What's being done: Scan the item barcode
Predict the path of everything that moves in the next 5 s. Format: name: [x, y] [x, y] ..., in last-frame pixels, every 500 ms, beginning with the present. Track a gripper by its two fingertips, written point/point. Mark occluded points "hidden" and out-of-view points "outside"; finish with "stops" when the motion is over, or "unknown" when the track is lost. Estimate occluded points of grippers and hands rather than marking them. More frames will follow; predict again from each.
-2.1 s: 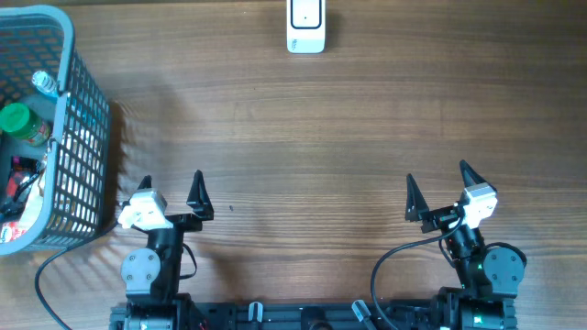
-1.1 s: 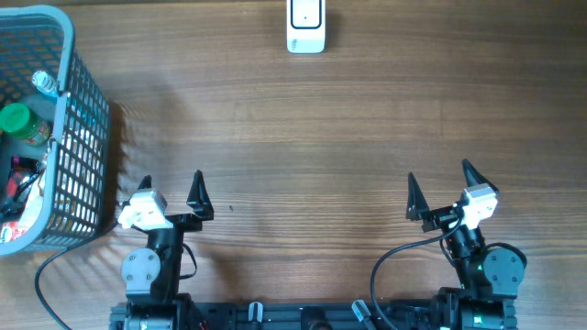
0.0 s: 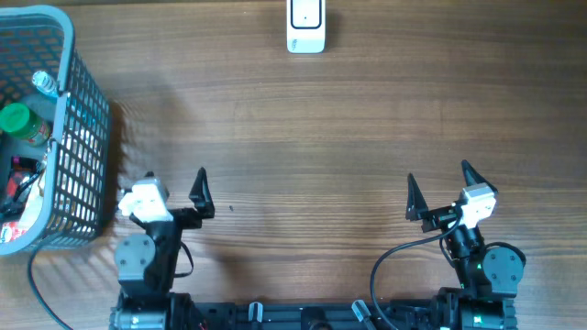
robot's left gripper: [153, 173]/[200, 169] [147, 127]/[197, 122] [69, 65]/[127, 38] outside outside/[8, 103] [16, 140]/[29, 100] [22, 145]/[34, 110] [15, 144]/[30, 104] [15, 135]/[24, 110] outside/[6, 103] [1, 43]/[14, 11]
robot's right gripper: [410, 174]/[460, 161] [411, 174]/[459, 163] [411, 173]/[457, 163] [408, 174]/[452, 166] [406, 174]/[448, 168] stops

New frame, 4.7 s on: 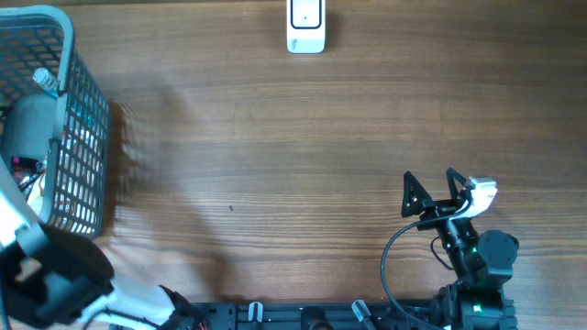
blue mouthwash bottle: [63, 97] hidden hidden hidden [63, 97] [63, 97] [63, 98] [63, 99] [30, 67] [63, 16] [197, 27]
robot's left gripper: outside [112, 3]/outside [231, 82]/[254, 71] [251, 92]/[279, 88] outside [11, 96]/[47, 58] [49, 103]/[76, 77] [58, 94]/[67, 85] [11, 60]/[22, 49] outside/[0, 5] [181, 27]/[194, 21]

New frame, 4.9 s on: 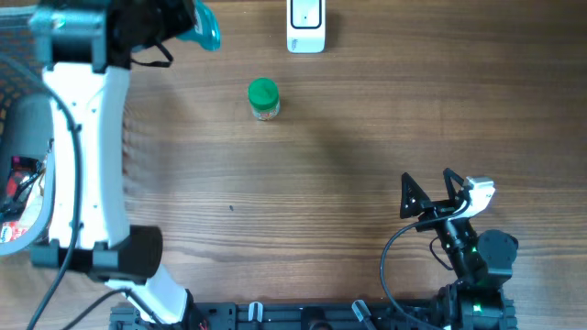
blue mouthwash bottle: [195, 22] [210, 58] [218, 77] [222, 87] [225, 94] [226, 97] [227, 99] [225, 97] stops
robot's left gripper: [174, 13]/[188, 7] [191, 48]/[204, 41] [211, 76]/[219, 66] [212, 87]/[216, 76] [217, 92]/[220, 79] [215, 110]/[222, 79] [214, 106]/[221, 69] [214, 102]/[221, 62] [192, 106]/[202, 60] outside [44, 200]/[44, 156]

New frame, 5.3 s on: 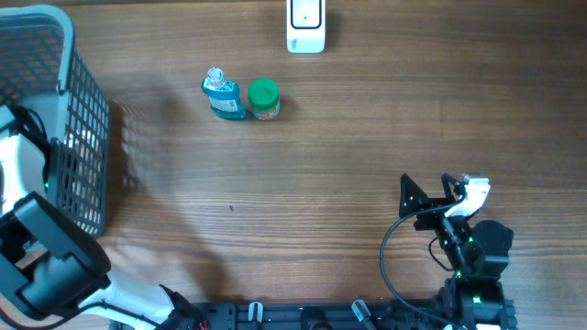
cream and brown snack pouch: [53, 188] [57, 186] [59, 183] [59, 181] [59, 181] [60, 180] [61, 173] [65, 156] [67, 156] stops
robot's left gripper: [68, 218]/[69, 176] [71, 202]/[71, 190] [69, 181]/[69, 181] [54, 199]/[63, 153] [61, 164]/[65, 120] [75, 150]/[75, 124] [74, 128]/[74, 127] [56, 189]/[71, 146] [27, 196]/[35, 144] [38, 236]/[36, 188] [54, 220]/[53, 176]

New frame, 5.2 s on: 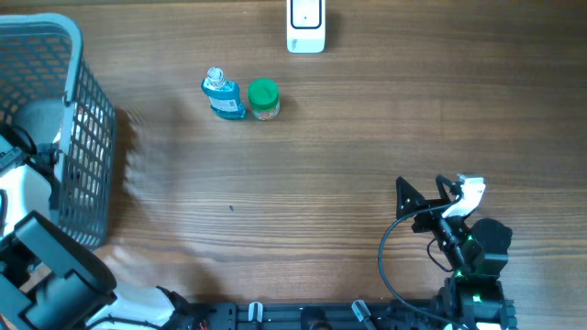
cream and brown snack pouch: [70, 154] [64, 142] [16, 92] [113, 91] [210, 90] [271, 124] [316, 145] [332, 157] [338, 166] [345, 174] [348, 178]
robot's left gripper: [66, 201]/[67, 161] [59, 161]/[59, 161] outside outside [193, 72]/[193, 72] [269, 117]/[269, 117] [325, 133]/[325, 133] [336, 132]/[336, 132] [314, 142]/[349, 139] [313, 147]/[352, 147] [82, 48]/[141, 15]
robot's right gripper: [399, 179]/[436, 177] [398, 180]/[435, 177] [398, 180]/[435, 177] [398, 179]/[435, 177] [398, 179]/[435, 177] [398, 179]/[435, 177] [398, 179]/[435, 177] [399, 179]/[436, 177] [399, 178]/[435, 176] [387, 192]/[388, 192] [389, 187]/[402, 189]

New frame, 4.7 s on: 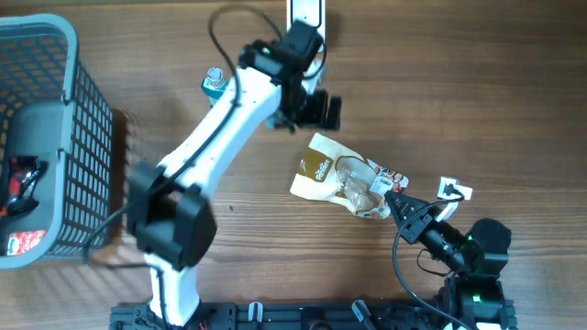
black and red blister pack: [23, 186] [23, 186] hidden [23, 186] [27, 183] [32, 172] [61, 124] [89, 76] [134, 65] [202, 110] [270, 155]
robot's left gripper: [294, 123]/[338, 126] [12, 108]/[62, 64] outside/[37, 133] outside/[32, 191] outside/[40, 192] [22, 189]/[24, 189] [25, 183]/[26, 183] outside [236, 100]/[236, 100] [278, 194]/[278, 194] [309, 194]/[309, 195]
robot's right gripper: [387, 193]/[387, 193] [393, 183]/[414, 196] [397, 183]/[421, 198] [403, 182]/[429, 198] stops

